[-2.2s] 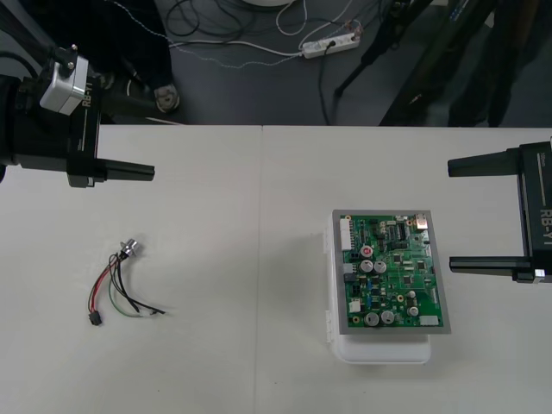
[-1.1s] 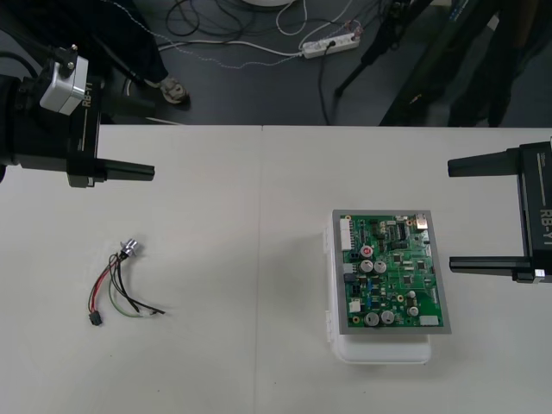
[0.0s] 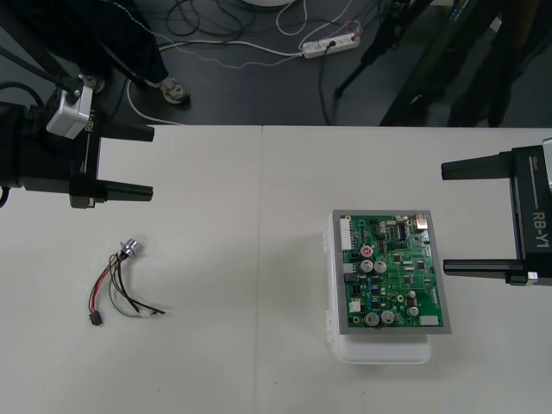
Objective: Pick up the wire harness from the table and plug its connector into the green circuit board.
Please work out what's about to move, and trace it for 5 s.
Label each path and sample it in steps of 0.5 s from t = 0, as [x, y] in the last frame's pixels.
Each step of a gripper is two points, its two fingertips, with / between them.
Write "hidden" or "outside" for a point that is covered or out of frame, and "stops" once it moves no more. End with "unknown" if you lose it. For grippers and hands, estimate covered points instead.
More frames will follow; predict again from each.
robot's left gripper: [148, 195]/[151, 143] [143, 204]/[146, 155] [110, 230]/[133, 187] [95, 225]/[128, 200] [100, 234]/[138, 229] [110, 233]/[143, 244] [111, 231]/[144, 241] [115, 244]/[146, 255] [113, 250]/[144, 262] [121, 251]/[134, 256] [120, 249]/[134, 254]
robot's right gripper: [442, 257]/[440, 174] [464, 256]/[450, 172] [468, 266]/[456, 174] [470, 284]/[460, 194] [462, 288]/[452, 197] [427, 279]/[418, 186] [405, 287]/[393, 195] [400, 278]/[389, 188] stops

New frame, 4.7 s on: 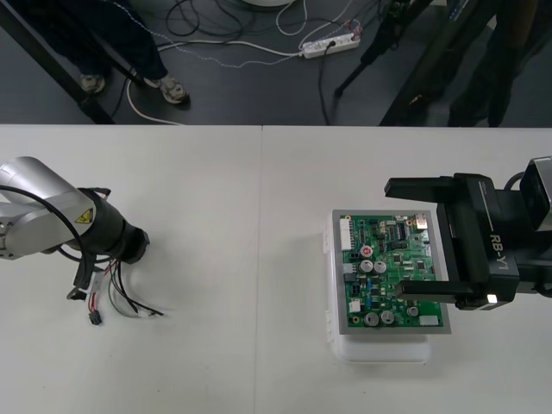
multicolored wire harness: [122, 284] [123, 279] [126, 256] [130, 232] [138, 207] [170, 177] [209, 163] [237, 180] [262, 203] [292, 240] [345, 298]
robot's left gripper: [120, 250]/[133, 256] [122, 245]/[136, 250] [130, 208]/[144, 209] [117, 191]/[131, 186] [110, 174]/[121, 162] [136, 184]/[143, 164] [187, 209]/[192, 189] [226, 228]/[230, 209] [258, 272]/[267, 253] [274, 332]/[289, 315] [317, 403]/[336, 382]
robot's right gripper: [396, 278]/[386, 189] [396, 278]/[386, 189] [396, 278]/[386, 189] [396, 278]/[385, 189] [396, 278]/[385, 189] [396, 279]/[385, 189] [396, 279]/[385, 189] [396, 280]/[385, 191] [398, 283]/[387, 195] [437, 282]/[412, 194] [473, 227]/[438, 154]

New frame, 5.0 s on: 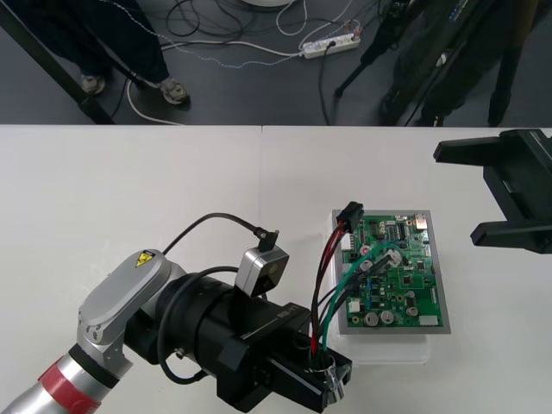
multicolored wire harness: [345, 298] [346, 301] [345, 300] [345, 299] [345, 299] [345, 299] [345, 299] [345, 299] [344, 300] [343, 296] [332, 276]
robot's left gripper: [317, 403]/[336, 382] [319, 412]/[340, 392] [318, 412]/[340, 391] [319, 412]/[340, 391] [319, 412]/[340, 391] [319, 412]/[340, 391] [319, 412]/[340, 391] [319, 412]/[340, 391] [319, 412]/[340, 391] outside/[349, 383] [291, 401]/[346, 346]
robot's right gripper: [473, 227]/[438, 154] [471, 214]/[410, 157] [444, 204]/[380, 153] [405, 212]/[337, 160] [395, 222]/[327, 170] [392, 231]/[318, 179] [401, 232]/[320, 177] [378, 216]/[336, 188] [359, 204]/[353, 199] [359, 203]/[353, 199] [363, 205]/[357, 201]

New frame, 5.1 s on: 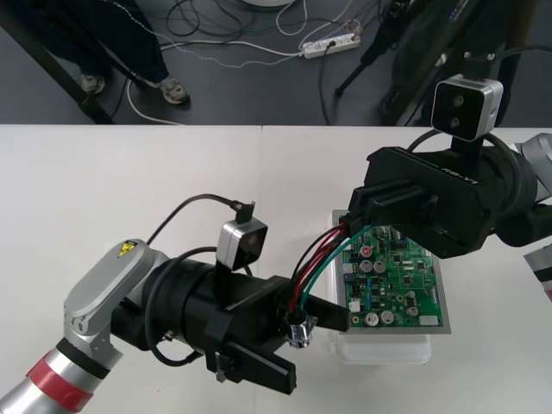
multicolored wire harness: [330, 272] [357, 304] [367, 329] [359, 289] [342, 253] [330, 238] [325, 233] [320, 230] [323, 235] stops
robot's left gripper: [287, 384]/[338, 330] [237, 299]/[273, 258] [225, 251]/[240, 217] [220, 200]/[224, 168] [241, 198]/[244, 154] [284, 195]/[279, 136] [304, 200]/[298, 135] [303, 221]/[303, 150] [320, 240]/[320, 167] [325, 246]/[325, 166] [325, 247]/[326, 165]
robot's right gripper: [365, 207]/[358, 203] [397, 240]/[390, 236] [416, 272]/[410, 266] [417, 242]/[411, 236] [381, 211]/[378, 204] [373, 191]/[371, 185] [371, 187]/[369, 181] [364, 195]/[363, 188] [363, 197]/[362, 190] [360, 202]/[359, 195] [359, 203]/[358, 196]

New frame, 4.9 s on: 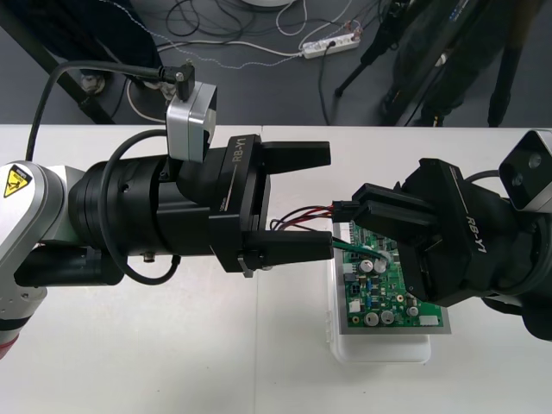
multicolored wire harness: [319, 235] [320, 238] [320, 235] [323, 235] [324, 232] [311, 229] [279, 235] [248, 242] [223, 258] [230, 267] [245, 283]
robot's left gripper: [325, 247]/[326, 165] [322, 234]/[322, 175] [322, 219]/[322, 186] [323, 207]/[323, 205] [324, 209]/[324, 207] [324, 200]/[324, 198] [307, 196]/[307, 195] [235, 212]/[235, 210] [205, 243]/[206, 242] [218, 265]/[218, 264] [238, 283]/[238, 282]
robot's right gripper: [359, 203]/[358, 196] [359, 204]/[358, 197] [359, 204]/[358, 197] [361, 202]/[360, 195] [362, 207]/[360, 193] [370, 263]/[353, 168] [368, 283]/[355, 194] [416, 279]/[400, 200] [455, 267]/[440, 192] [475, 263]/[461, 195] [485, 272]/[470, 212]

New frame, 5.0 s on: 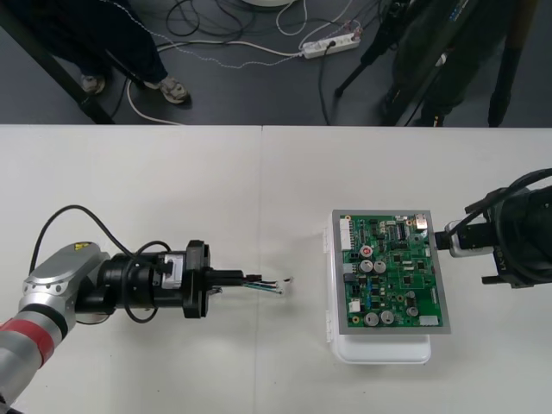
multicolored wire harness: [245, 283] [265, 284] [284, 289] [293, 287] [295, 284] [299, 284] [302, 284] [304, 283] [306, 284] [308, 286] [310, 287]
robot's left gripper: [238, 283]/[238, 282] [262, 285]/[262, 283] [278, 287]/[278, 286] [284, 286]/[284, 284] [293, 279]/[293, 278] [301, 282]/[301, 281] [305, 283]/[305, 282] [308, 279]/[308, 278] [311, 285]/[311, 284] [313, 286]/[313, 284] [317, 286]/[317, 284]
robot's right gripper: [485, 272]/[470, 212] [485, 284]/[470, 228] [461, 287]/[450, 232] [452, 295]/[441, 241] [447, 298]/[432, 244] stops

